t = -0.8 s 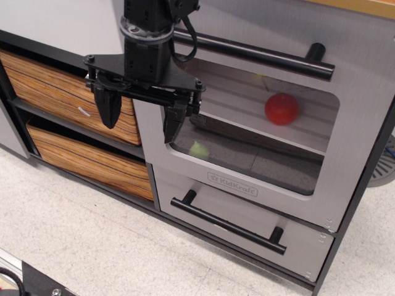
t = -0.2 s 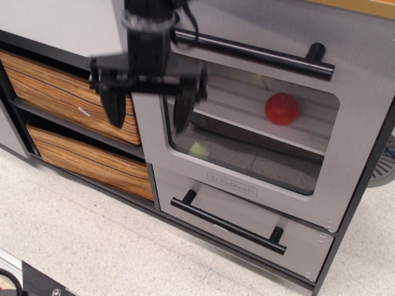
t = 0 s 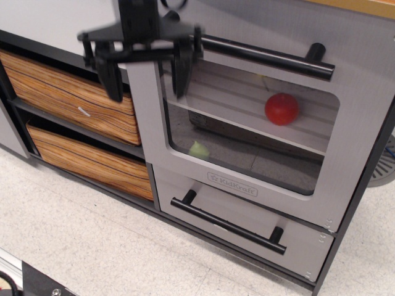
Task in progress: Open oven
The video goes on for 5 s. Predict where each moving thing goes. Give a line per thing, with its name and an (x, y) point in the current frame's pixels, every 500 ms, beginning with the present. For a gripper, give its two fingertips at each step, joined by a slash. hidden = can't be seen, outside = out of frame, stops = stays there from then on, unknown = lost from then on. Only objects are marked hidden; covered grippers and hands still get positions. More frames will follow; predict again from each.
grey oven door with window and black handle: (249, 101) (249, 101) (249, 101) (238, 108) (232, 112) (230, 114) (229, 114) (229, 115) (228, 116) (228, 125) (232, 161)
black robot gripper: (117, 102)/(179, 97) (133, 64)/(187, 47) (149, 56)/(198, 31) (142, 88)/(193, 60) (116, 65)/(175, 39) (71, 98)/(135, 82) (23, 148)/(86, 139) (6, 128)/(60, 114) (2, 89)/(46, 70) (37, 87)/(91, 63) (77, 126)/(139, 104)

